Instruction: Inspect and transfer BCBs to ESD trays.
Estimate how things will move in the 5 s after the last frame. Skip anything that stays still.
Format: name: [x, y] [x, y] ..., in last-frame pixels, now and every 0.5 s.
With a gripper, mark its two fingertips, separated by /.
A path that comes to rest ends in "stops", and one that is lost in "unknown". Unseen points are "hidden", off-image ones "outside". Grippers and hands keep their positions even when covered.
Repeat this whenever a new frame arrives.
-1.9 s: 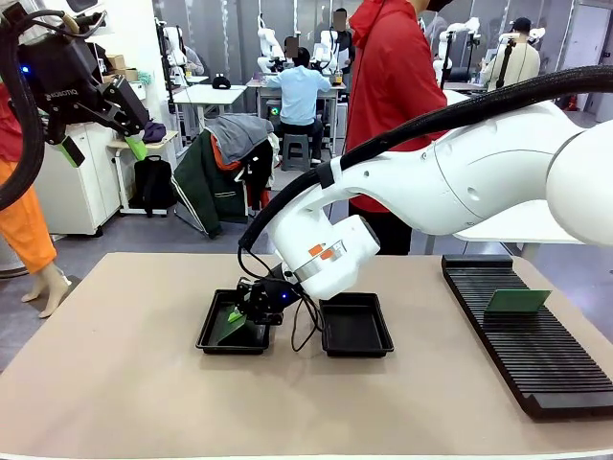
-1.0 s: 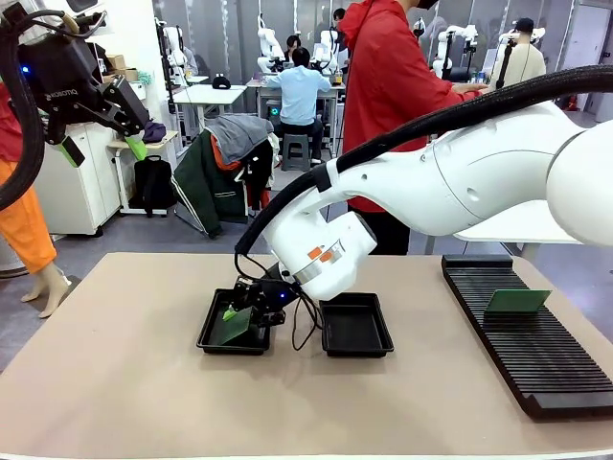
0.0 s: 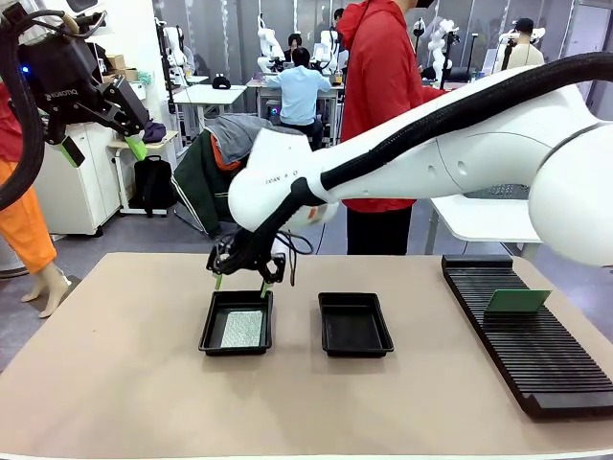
robot's left gripper: [141, 156]/[84, 162] [141, 156]/[84, 162] [141, 156]/[84, 162] [141, 156]/[84, 162] [141, 156]/[84, 162] [141, 156]/[84, 162] [143, 157]/[86, 163] [165, 186]/[111, 193] [197, 225]/[145, 233] [224, 257]/[176, 266] [225, 282]/[180, 287]
robot's right gripper: [260, 294]/[219, 286] [264, 274]/[221, 271] [270, 270]/[227, 268] [269, 271]/[226, 269] [269, 271]/[226, 269] [269, 271]/[226, 269] [268, 269]/[225, 265] [287, 264]/[245, 250] [304, 273]/[265, 251] [312, 274]/[275, 249] [309, 274]/[272, 250]

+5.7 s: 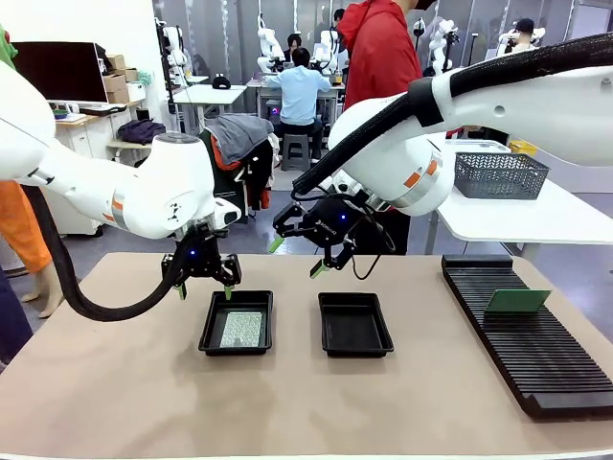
robot's left gripper: [226, 296]/[185, 295] [228, 306]/[188, 305] [230, 316]/[190, 315] [229, 321]/[189, 320] [230, 321]/[190, 320] [225, 323]/[195, 322] [217, 323]/[202, 323] [211, 323]/[209, 323] [212, 322]/[211, 322] [213, 322]/[212, 322] [208, 318]/[207, 318]

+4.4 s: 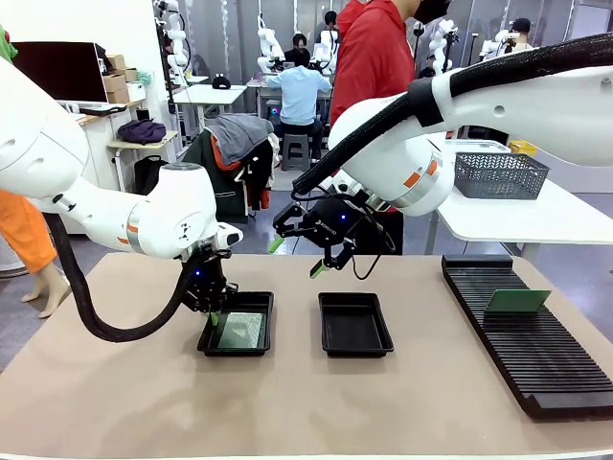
green circuit board: [240, 331] [238, 328] [218, 323] [182, 322] [129, 331] [110, 336] stops
black plastic tray: [237, 324] [234, 321] [214, 316] [177, 315] [123, 323] [102, 328] [105, 331] stops
robot's left gripper: [213, 322]/[212, 322] [211, 319]/[210, 319] [195, 313]/[194, 313] [160, 308]/[159, 308] [107, 318]/[105, 318] [82, 325]/[81, 325] [85, 327]/[83, 327] [85, 327]/[84, 327] [88, 326]/[79, 328] [91, 317]/[67, 321] [76, 296]/[34, 298]

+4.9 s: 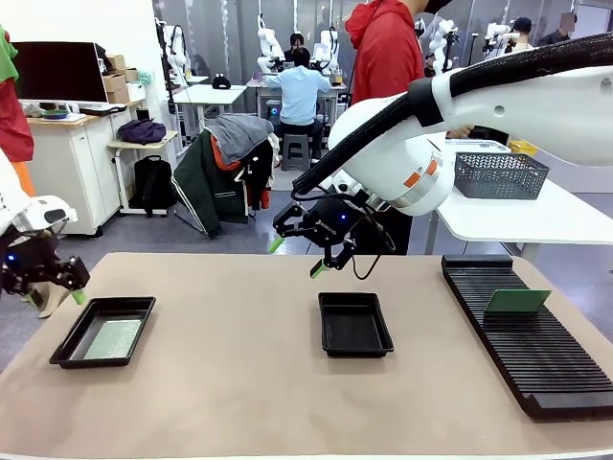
robot's left gripper: [80, 302]/[43, 304] [61, 270]/[12, 268] [46, 240]/outside stops
robot's right gripper: [309, 274]/[272, 250] [309, 274]/[272, 250] [309, 274]/[272, 250] [309, 274]/[272, 250] [309, 274]/[272, 250] [309, 274]/[272, 250] [309, 274]/[272, 250] [316, 268]/[278, 244] [414, 233]/[372, 218] [535, 198]/[513, 200] [583, 171]/[599, 195]

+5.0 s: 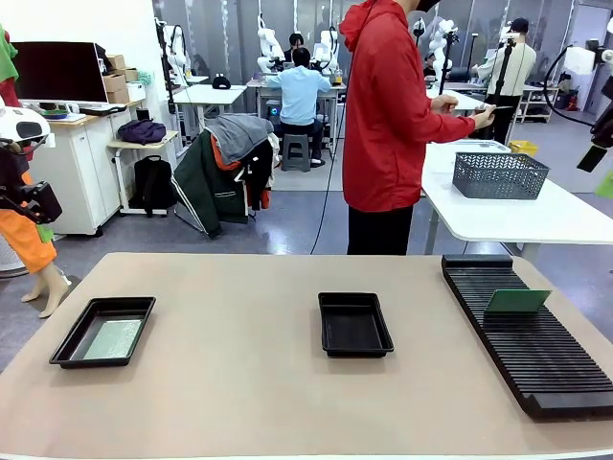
robot's right gripper: [583, 171]/[599, 195] [596, 167]/outside [596, 165]/outside [596, 166]/outside [596, 166]/outside [577, 179]/outside [555, 210]/[586, 243] [543, 234]/[570, 267] [535, 255]/[559, 287] [527, 269]/[550, 300] [518, 280]/[539, 309]

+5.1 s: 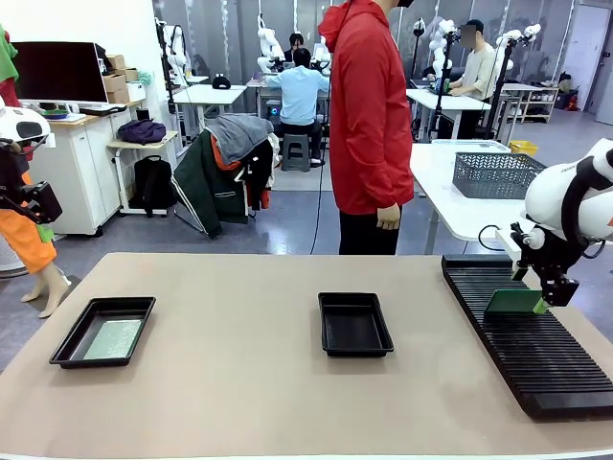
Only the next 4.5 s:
robot's right gripper: [517, 281]/[538, 311] [516, 286]/[536, 314] [515, 286]/[535, 315] [515, 288]/[533, 314] [516, 291]/[531, 313] [517, 294]/[529, 312] [519, 298]/[527, 310] [521, 301]/[525, 308] stops

